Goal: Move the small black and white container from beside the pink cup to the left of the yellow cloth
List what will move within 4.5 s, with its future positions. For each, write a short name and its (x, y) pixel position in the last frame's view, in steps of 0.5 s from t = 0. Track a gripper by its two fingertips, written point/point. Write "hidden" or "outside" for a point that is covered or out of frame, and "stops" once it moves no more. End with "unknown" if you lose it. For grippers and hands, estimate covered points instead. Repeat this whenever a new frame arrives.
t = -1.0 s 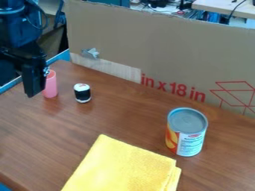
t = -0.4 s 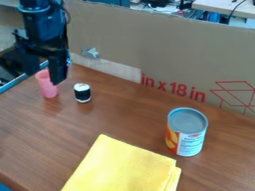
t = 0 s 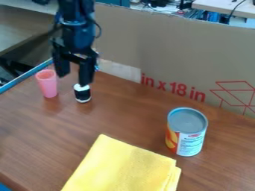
small black and white container: (82, 93) (82, 93) (82, 93) (85, 94) (87, 95) (73, 89) (38, 116) (38, 149) (39, 162) (30, 155)
black robot gripper: (62, 76)/(84, 85) (69, 78)/(90, 88) (71, 85)/(90, 94) (74, 90)/(91, 97) (76, 95)/(91, 100) (61, 89)/(77, 96) (24, 116)/(43, 124) (24, 148)/(42, 159) (25, 160)/(42, 172) (14, 154)/(34, 166)

